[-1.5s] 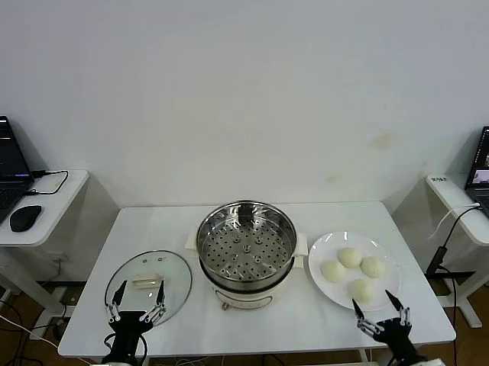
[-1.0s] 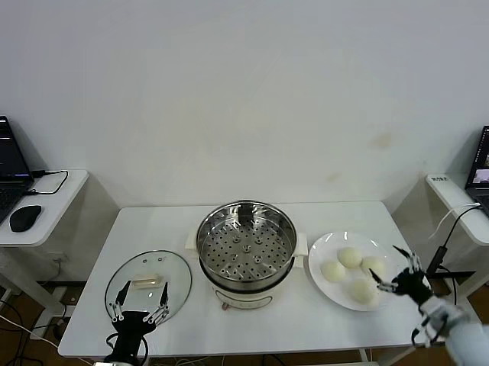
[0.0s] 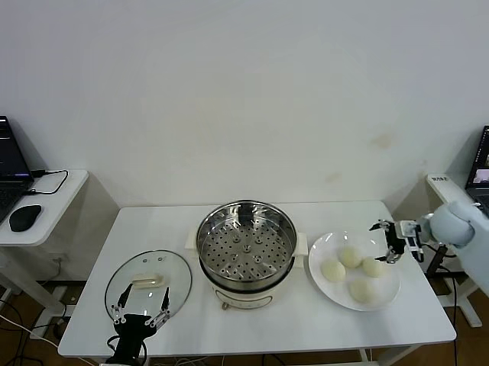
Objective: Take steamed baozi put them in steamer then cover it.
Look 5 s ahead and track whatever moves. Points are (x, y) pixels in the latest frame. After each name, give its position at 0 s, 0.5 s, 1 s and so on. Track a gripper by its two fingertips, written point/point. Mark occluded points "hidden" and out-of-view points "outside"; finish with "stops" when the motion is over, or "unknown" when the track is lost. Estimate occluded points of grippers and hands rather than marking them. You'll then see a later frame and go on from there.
white baozi: (350, 258) (350, 258) (350, 258) (350, 258) (347, 238) (320, 204) (280, 193) (265, 206) (250, 220) (246, 222) (246, 221)
robot's left gripper: (131, 286)/(167, 289) (130, 285)/(165, 289) (128, 285)/(164, 288) (128, 284)/(164, 288) (129, 282)/(165, 287) (129, 279)/(164, 284) (124, 280)/(160, 284) (124, 281)/(159, 284) (124, 281)/(159, 284) (122, 279)/(157, 282) (124, 275)/(159, 279)
robot's right gripper: (369, 238)/(374, 265) (355, 242)/(361, 267) (349, 245)/(355, 267) (349, 250)/(353, 263) (349, 226)/(353, 240) (309, 181)/(314, 195) (256, 196)/(266, 209) (238, 215)/(252, 224) (239, 217)/(257, 225) (249, 196)/(271, 215) (317, 206)/(331, 233)

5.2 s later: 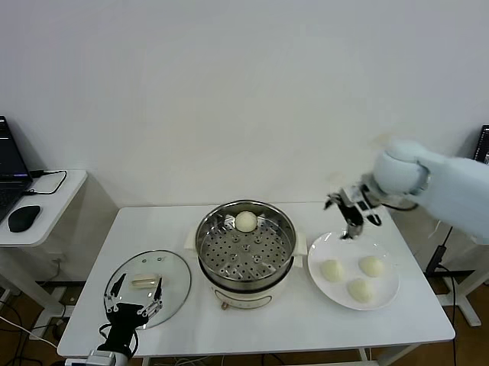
white baozi: (332, 271) (332, 271) (333, 270) (334, 267) (335, 263) (329, 222) (271, 212) (245, 222) (231, 235) (222, 243) (222, 243)
robot's left gripper: (125, 275)/(160, 280) (122, 277)/(158, 281) (119, 277)/(154, 281) (117, 277)/(153, 280) (117, 275)/(153, 279) (119, 270)/(155, 275) (113, 267)/(150, 271) (110, 264)/(147, 267) (111, 264)/(148, 268) (110, 264)/(147, 268) (112, 268)/(149, 273)
robot's right gripper: (335, 221)/(347, 249) (350, 249)/(359, 276) (339, 257)/(347, 283) (331, 261)/(337, 282) (338, 251)/(342, 268) (326, 205)/(329, 224) (261, 204)/(263, 223) (230, 225)/(232, 244) (225, 230)/(227, 253) (259, 207)/(264, 234) (336, 224)/(346, 252)

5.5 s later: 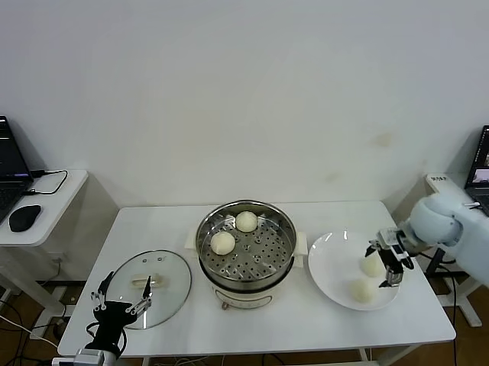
white baozi: (361, 290) (361, 290) (360, 290) (362, 282) (365, 275) (351, 242) (305, 214) (262, 230) (248, 255) (243, 263) (242, 265)
robot's left gripper: (113, 273)/(149, 278) (110, 274)/(147, 278) (109, 274)/(146, 278) (109, 274)/(146, 278) (110, 272)/(147, 276) (111, 268)/(148, 273) (109, 267)/(146, 271) (104, 268)/(142, 270) (104, 270)/(142, 271) (105, 270)/(142, 272) (105, 266)/(143, 268)
robot's right gripper: (369, 262)/(381, 291) (366, 272)/(377, 301) (354, 275)/(363, 300) (356, 278)/(361, 294) (362, 272)/(368, 288) (357, 230)/(361, 245) (294, 199)/(300, 215) (251, 225)/(263, 238) (240, 253)/(256, 262) (234, 259)/(256, 268) (239, 227)/(267, 244)

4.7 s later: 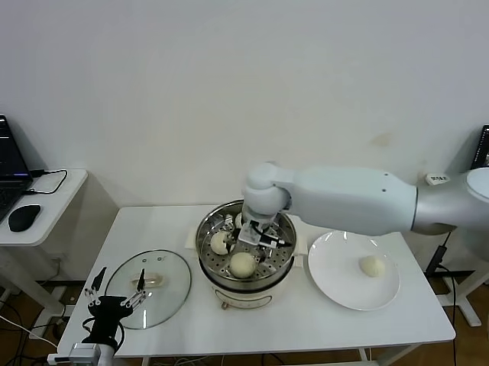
white baozi: (373, 266) (373, 266) (373, 266) (373, 266) (373, 266) (373, 266) (374, 263) (375, 257) (333, 228) (292, 219) (268, 231)
robot's left gripper: (105, 269)/(143, 270) (105, 264)/(143, 267) (109, 262)/(146, 266) (107, 264)/(143, 268) (107, 265)/(144, 269) (108, 265)/(144, 269) (108, 265)/(144, 269) (108, 262)/(145, 266) (109, 257)/(146, 262) stops
robot's right gripper: (231, 252)/(259, 264) (260, 213)/(285, 235) (345, 219)/(359, 247) (380, 243)/(389, 270) (379, 250)/(387, 276) (374, 254)/(381, 279) (372, 257)/(377, 277) (374, 249)/(379, 267) (346, 210)/(351, 228) (288, 210)/(292, 231) (268, 227)/(271, 246)

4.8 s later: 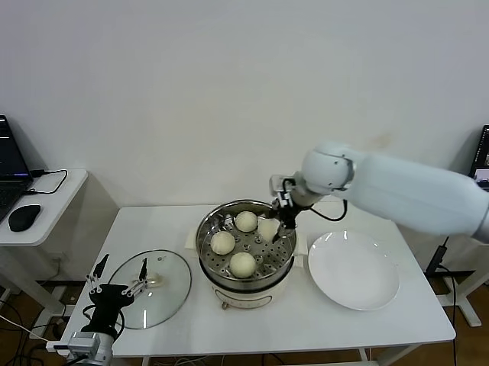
white baozi: (269, 230) (267, 234) (265, 239) stops
robot's left gripper: (108, 256)/(145, 260) (107, 255)/(144, 259) (109, 255)/(146, 259) (106, 256)/(143, 260) (109, 261)/(146, 264) (101, 269)/(134, 279) (123, 279)/(140, 296) (133, 267)/(143, 284) (134, 256)/(142, 274) (139, 255)/(145, 269) (139, 260)/(140, 264)
robot's right gripper: (272, 221)/(275, 242) (268, 230)/(270, 250) (268, 220)/(268, 247) (273, 201)/(263, 229) (305, 185)/(280, 204) (370, 235)/(340, 239) (396, 270)/(365, 269) (402, 289)/(370, 286) (400, 296)/(368, 293) (394, 297)/(363, 294) (389, 296)/(358, 294)

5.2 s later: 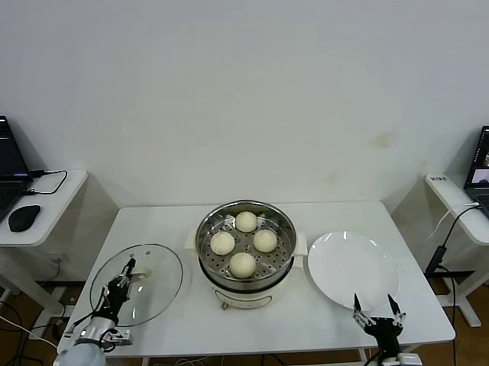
glass lid with cream handle: (136, 285) (112, 270) (151, 256) (189, 242) (222, 231) (235, 236) (247, 240) stops
robot's left gripper: (134, 259)/(135, 261) (109, 244)/(110, 246) (126, 212)/(127, 214) (175, 201)/(176, 203) (218, 198)/(219, 201) (243, 207)/(243, 210) (246, 210)/(246, 212) (243, 208)/(243, 211) (242, 207)/(243, 216) (229, 207)/(237, 230) (181, 227)/(212, 246)
robot's right gripper: (388, 296)/(356, 294) (386, 294)/(354, 294) (383, 295)/(350, 296) (380, 296)/(347, 298) (373, 298)/(342, 300) (372, 300)/(340, 302) (370, 301)/(338, 304) (368, 301)/(337, 304) (366, 301)/(335, 305) stops

